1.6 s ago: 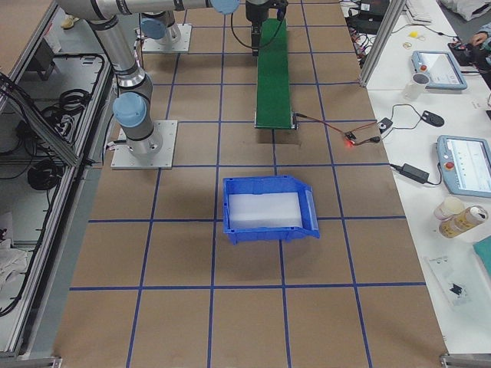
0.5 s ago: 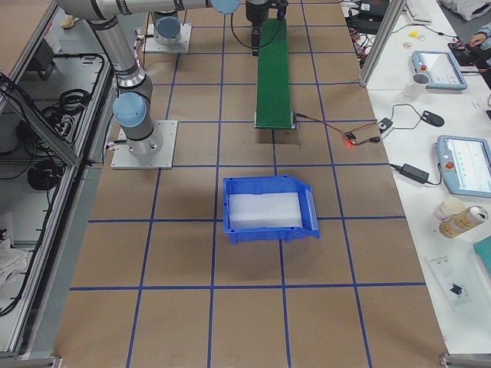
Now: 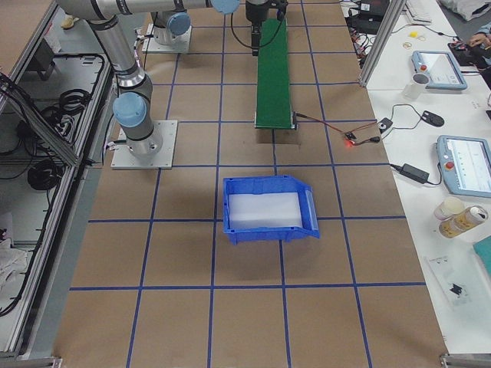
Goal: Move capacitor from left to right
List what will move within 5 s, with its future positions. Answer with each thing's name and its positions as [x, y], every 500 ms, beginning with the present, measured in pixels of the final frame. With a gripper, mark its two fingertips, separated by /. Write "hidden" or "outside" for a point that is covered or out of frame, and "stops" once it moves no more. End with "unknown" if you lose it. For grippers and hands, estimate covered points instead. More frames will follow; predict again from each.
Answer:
robot's left gripper: outside outside outside/[255, 1] outside/[256, 5] outside/[256, 7] [252, 1]/[253, 4] outside outside [287, 9]/[286, 13] [284, 18]/[283, 22] [277, 21]/[276, 24]

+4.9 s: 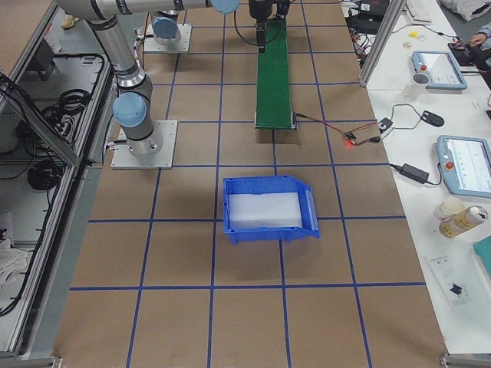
robot's left gripper: [279, 20]/[279, 23] [272, 22]/[272, 25] [274, 10]/[274, 19] outside outside outside outside/[268, 0] outside/[269, 2] stops
robot's right gripper: [264, 37]/[262, 53] [264, 37]/[263, 53] [265, 37]/[264, 53] [265, 49]/[264, 64] [277, 76]/[276, 90] [276, 83]/[275, 97] [275, 83]/[276, 98] [273, 91]/[275, 109] stops

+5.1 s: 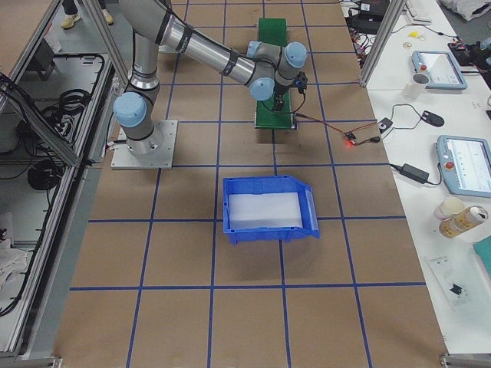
small dark cylindrical capacitor: hidden hidden hidden hidden hidden [272, 103] [279, 107] [283, 124] [280, 160] [277, 196] [276, 207]
robot's right gripper: [273, 92]/[274, 109] [276, 92]/[277, 109] [274, 89]/[275, 106] [273, 85]/[273, 101] [270, 88]/[270, 103] [272, 98]/[273, 104] [281, 98]/[282, 103] [287, 123]/[288, 129] [285, 180]/[288, 188] [278, 202]/[281, 210] [282, 183]/[289, 198]

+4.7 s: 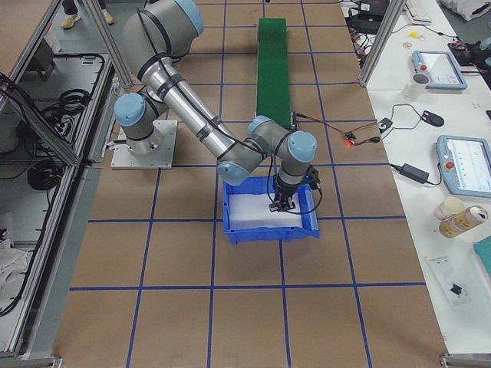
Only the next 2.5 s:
robot's right gripper: [278, 202]/[281, 210] [284, 162]/[293, 182] [279, 89]/[287, 107] [268, 48]/[269, 64] [264, 41]/[264, 56] [263, 42]/[264, 57]

